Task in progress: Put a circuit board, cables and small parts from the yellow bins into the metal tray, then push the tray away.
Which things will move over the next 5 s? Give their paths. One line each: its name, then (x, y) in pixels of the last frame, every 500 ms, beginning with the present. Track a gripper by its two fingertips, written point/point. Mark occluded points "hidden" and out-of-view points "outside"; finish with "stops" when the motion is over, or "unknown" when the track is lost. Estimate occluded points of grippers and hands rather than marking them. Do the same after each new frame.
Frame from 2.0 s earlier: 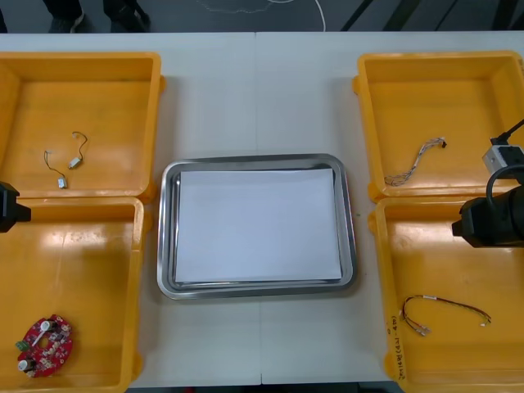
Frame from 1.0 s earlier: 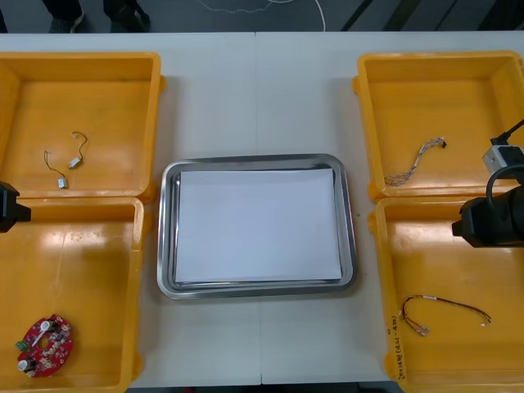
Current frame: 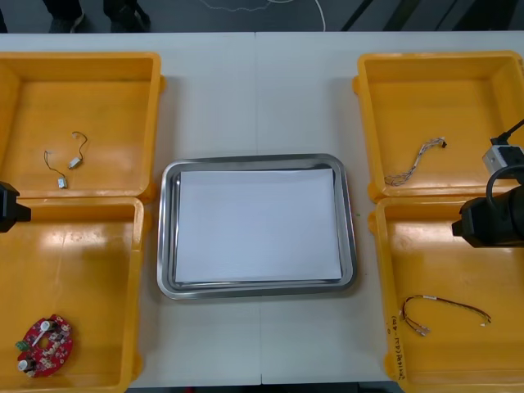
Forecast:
robot's left gripper: (32, 215)/(0, 218) (32, 215)/(0, 218) (32, 215)/(0, 218) (32, 215)/(0, 218) (30, 227)/outside (22, 236)/outside (12, 255)/outside (22, 269)/outside (36, 292)/(11, 318) (49, 294)/(27, 319) (58, 298)/(38, 323)
robot's right gripper: (450, 231)/(479, 231) (450, 231)/(479, 231) (450, 231)/(479, 231) (450, 231)/(479, 231) (450, 232)/(480, 233) (449, 243)/(478, 249) (469, 239)/(494, 259) (480, 236)/(498, 264) (467, 246)/(478, 275) (451, 264)/(459, 294) (436, 268)/(442, 296)

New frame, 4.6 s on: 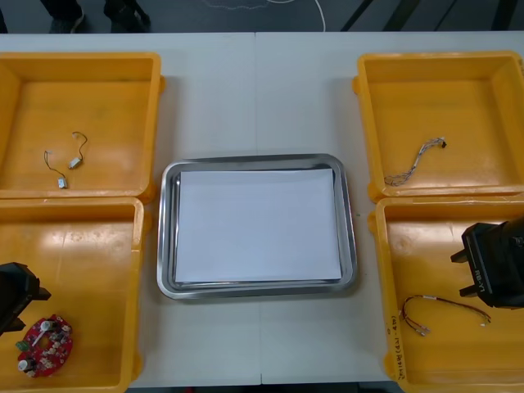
red circuit board: (45, 346) (45, 346) (45, 346) (46, 345) (47, 345) (44, 339) (40, 325) (54, 301) (65, 294) stops
red and black cable: (440, 311) (440, 311) (440, 311) (440, 311) (440, 311) (438, 304) (445, 308) (466, 305) (476, 286) (458, 259) (432, 242)
robot's left gripper: (50, 295)/(28, 320) (60, 297)/(40, 321) (60, 305)/(40, 330) (68, 306)/(48, 330) (61, 317)/(54, 325) (61, 311)/(54, 319) (51, 297)/(43, 304) (75, 279)/(67, 286) (87, 269)/(74, 279) (91, 266)/(67, 282) (67, 263)/(41, 281)
robot's right gripper: (448, 264)/(456, 293) (436, 270)/(441, 298) (426, 274)/(430, 301) (418, 278)/(420, 305) (415, 277)/(417, 301) (416, 290)/(416, 290) (421, 299)/(422, 299) (455, 300)/(455, 301) (472, 289)/(473, 290) (450, 270)/(451, 271) (414, 249)/(415, 249)

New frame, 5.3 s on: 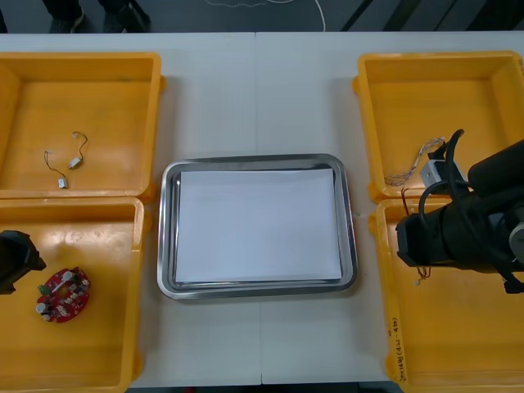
red circuit board: (64, 295) (64, 295) (64, 295) (64, 295) (64, 295) (67, 293) (47, 289) (25, 277) (54, 227) (113, 204) (148, 200)
red and black cable: (415, 237) (403, 240) (404, 238) (404, 238) (403, 238) (405, 238) (406, 237) stops
robot's left gripper: (45, 265)/(18, 285) (43, 269)/(20, 290) (56, 272)/(33, 292) (60, 271)/(38, 291) (60, 275)/(43, 289) (55, 282)/(51, 284) (50, 282)/(46, 284) (5, 265)/(1, 267) (43, 204)/(39, 206) (109, 178)/(105, 178) (138, 174)/(134, 175)
robot's right gripper: (406, 250)/(407, 250) (395, 253)/(396, 253) (396, 252)/(397, 252) (398, 255)/(399, 255) (395, 251)/(395, 251) (397, 251)/(397, 251) (398, 250)/(399, 250) stops

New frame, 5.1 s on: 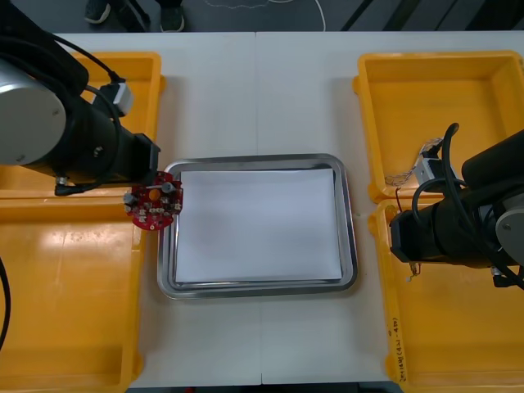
red circuit board: (154, 201) (196, 230) (198, 246) (203, 247) (206, 250) (209, 256) stops
red and black cable: (409, 234) (409, 234) (409, 234) (409, 234) (409, 234) (409, 234) (409, 234) (409, 234) (405, 233) (385, 224) (360, 214)
robot's left gripper: (148, 178)/(144, 178) (192, 207)/(188, 207) (196, 223)/(192, 223) (199, 223)/(195, 223) (204, 228)/(200, 228) (205, 234)/(202, 233) (208, 236)/(202, 235) (219, 236)/(193, 233) (200, 219)/(172, 218) (187, 168)/(159, 170) (138, 138)/(109, 142)
robot's right gripper: (400, 247)/(400, 247) (400, 247)/(400, 247) (400, 247)/(400, 247) (400, 247)/(400, 247) (400, 247)/(400, 247) (400, 247)/(401, 247) (400, 247)/(401, 247) (400, 248)/(401, 248) (399, 249)/(400, 249) (389, 242)/(389, 242) (356, 230)/(356, 230)

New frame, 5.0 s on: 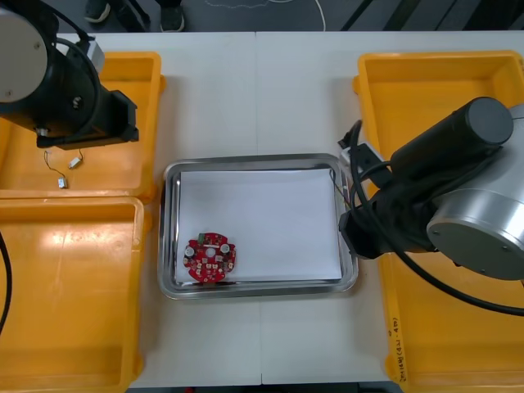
red and black cable: (360, 214) (335, 219) (309, 223) hidden hidden hidden hidden hidden (284, 243) stops
robot's left gripper: (138, 138)/(109, 142) (92, 117)/(63, 121) (73, 140)/(45, 140) (67, 157)/(46, 149) (71, 156)/(50, 147) (71, 157)/(50, 148) (67, 168)/(46, 161) (69, 173)/(48, 166) (79, 175)/(58, 169) (79, 173)/(58, 167) (73, 172)/(61, 169)
robot's right gripper: (356, 230)/(356, 230) (328, 224)/(328, 223) (313, 227)/(313, 226) (298, 241)/(298, 240) (296, 248)/(296, 247) (292, 254)/(292, 253) (292, 260)/(291, 247) (296, 265)/(294, 239) (309, 214)/(311, 186) (367, 133)/(381, 106) (442, 101)/(465, 84)

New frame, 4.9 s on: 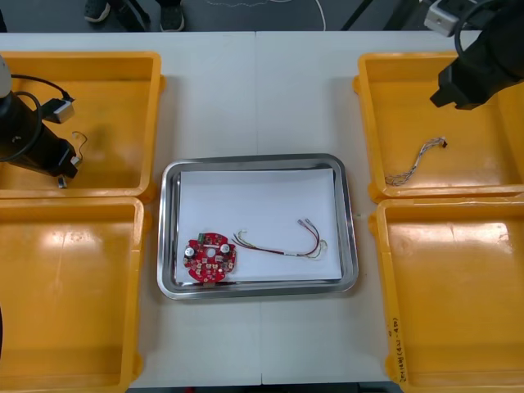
small white part with thin wire: (56, 172) (59, 172) (56, 148) (38, 121) (60, 134) (69, 141) stops
white twisted cable: (416, 162) (416, 162) (416, 162) (416, 162) (416, 162) (416, 162) (416, 162) (412, 160) (413, 159) (418, 159) (425, 143)
robot's left gripper: (77, 174)/(58, 168) (67, 170)/(67, 170) (61, 142)/(61, 142) (43, 116)/(42, 116) (67, 135)/(66, 134) (80, 140)/(57, 135) (79, 135)/(54, 140) (82, 139)/(58, 144) (84, 143)/(60, 148) (76, 144)/(70, 145) (75, 145)/(72, 145)
robot's right gripper: (432, 103)/(453, 84) (450, 104)/(480, 102) (458, 127)/(487, 134) (439, 134)/(464, 144) (423, 143)/(447, 154) (410, 149)/(432, 160) (400, 156)/(421, 167) (396, 156)/(414, 166) (404, 162)/(405, 162) (414, 156)/(415, 157) (421, 136)/(422, 136)

